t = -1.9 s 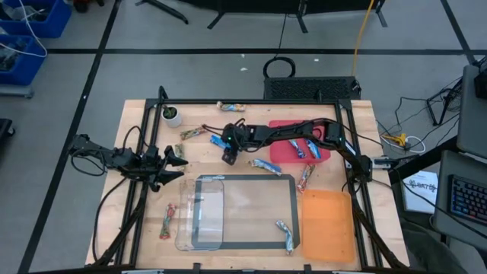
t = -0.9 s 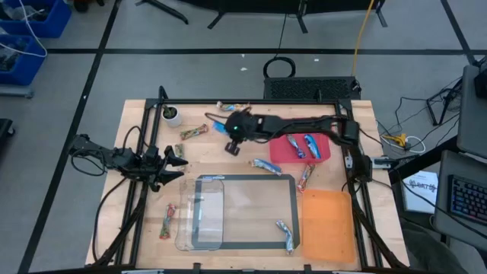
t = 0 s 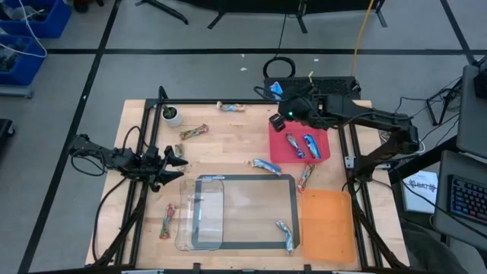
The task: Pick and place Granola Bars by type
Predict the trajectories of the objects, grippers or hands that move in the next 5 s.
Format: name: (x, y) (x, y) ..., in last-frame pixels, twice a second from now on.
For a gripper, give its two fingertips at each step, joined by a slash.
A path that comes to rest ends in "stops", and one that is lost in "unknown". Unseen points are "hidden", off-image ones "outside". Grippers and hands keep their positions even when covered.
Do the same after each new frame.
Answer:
bright blue granola bar: (281, 94) (282, 106) (281, 122) (280, 132) (281, 139) stops
robot's right gripper: (284, 105)/(284, 105) (285, 117)/(285, 117) (283, 129)/(283, 129) (282, 138)/(282, 138) (284, 143)/(284, 143) (281, 148)/(283, 147) (280, 143)/(284, 140) (281, 138)/(284, 133) (289, 154)/(288, 148) (302, 169)/(298, 162) (311, 175)/(304, 167)

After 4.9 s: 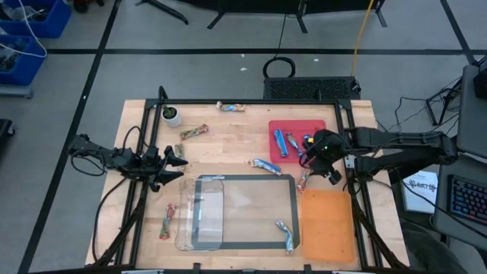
red and green granola bar: (305, 177) (305, 177) (305, 177) (305, 177) (305, 177) (305, 176) (304, 167) (306, 158) (309, 149) (318, 157) (323, 175)
robot's right gripper: (309, 175)/(303, 166) (314, 172)/(306, 164) (314, 175)/(306, 168) (311, 177)/(302, 171) (314, 177)/(306, 171) (310, 169)/(309, 168) (308, 162)/(307, 161) (307, 159)/(307, 158) (316, 152)/(316, 152) (331, 164)/(331, 164) (331, 178)/(331, 178)

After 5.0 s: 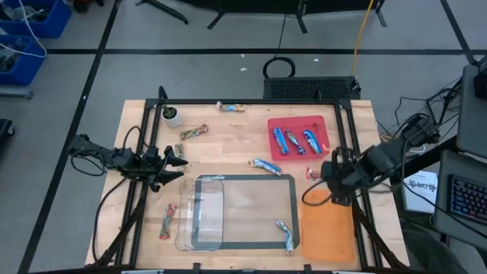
red and green granola bar: (323, 175) (323, 191) (323, 199) (324, 205) (325, 209) stops
robot's left gripper: (187, 164)/(183, 174) (187, 164)/(183, 174) (187, 164)/(183, 174) (187, 164)/(183, 174) (187, 164)/(183, 174) (187, 164)/(183, 174) (187, 164)/(183, 174) (187, 164)/(183, 174) (187, 162)/(183, 172) (183, 152)/(177, 160) (180, 145)/(177, 155)
robot's right gripper: (331, 178)/(331, 178) (330, 191)/(330, 191) (331, 199)/(331, 199) (330, 208)/(330, 208) (332, 216)/(332, 212) (332, 217)/(332, 210) (331, 220)/(330, 213) (311, 216)/(309, 210) (291, 191)/(290, 184) (282, 172)/(283, 166) (276, 159)/(278, 153)

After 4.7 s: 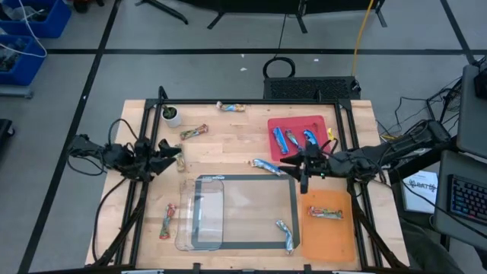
robot's left gripper: (181, 151)/(176, 160) (177, 136)/(178, 147) (172, 115)/(180, 127) (175, 108)/(183, 122) (175, 106)/(182, 120) (174, 108)/(180, 122) (181, 117)/(185, 130) (183, 121)/(187, 132) (185, 127)/(188, 138) (187, 132)/(190, 140) (188, 136)/(188, 136)

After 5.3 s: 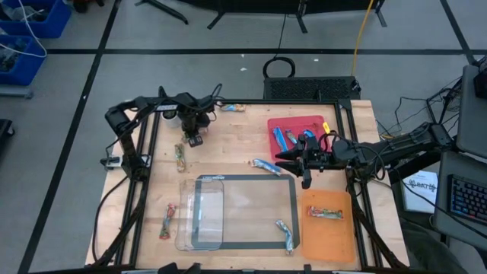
red, green and blue granola bar: (195, 133) (199, 129) (207, 127) (224, 120) (236, 119) (245, 124) (255, 129) (257, 129) (260, 129) (263, 131) (268, 135)
robot's left gripper: (189, 136)/(189, 137) (193, 132)/(193, 132) (205, 131)/(205, 132) (226, 122)/(226, 122) (238, 124)/(238, 124) (244, 133)/(244, 133) (258, 133)/(258, 134) (263, 134)/(263, 135) (264, 134)/(264, 135) (264, 130)/(264, 134) (247, 123)/(245, 141)
robot's right gripper: (275, 163)/(275, 156) (276, 155)/(276, 148) (277, 151)/(277, 140) (273, 139)/(274, 125) (263, 126)/(264, 111) (258, 127)/(258, 113) (257, 130)/(256, 115) (257, 129)/(256, 116) (256, 126)/(256, 120) (256, 125)/(256, 124) (260, 131)/(260, 130)

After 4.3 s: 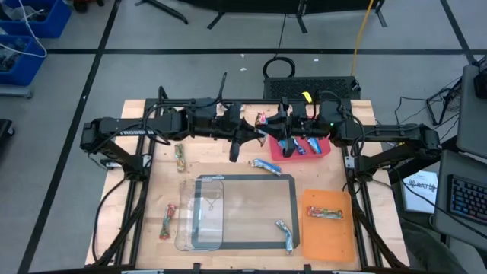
red, green and blue granola bar: (261, 129) (266, 133) (277, 145) (303, 176) (325, 199) (327, 212) hidden hidden hidden hidden hidden
robot's left gripper: (264, 133)/(264, 134) (259, 126)/(258, 138) (225, 119)/(225, 139) (201, 120)/(203, 137) (190, 125)/(192, 142) stops
robot's right gripper: (256, 124)/(256, 123) (257, 127)/(257, 126) (272, 138)/(272, 137) (294, 173)/(294, 172) (317, 201)/(317, 201) (318, 213)/(318, 212) (321, 216)/(321, 216) (318, 218)/(318, 218) (319, 219)/(319, 219) (320, 221)/(320, 221) (325, 225)/(325, 219)

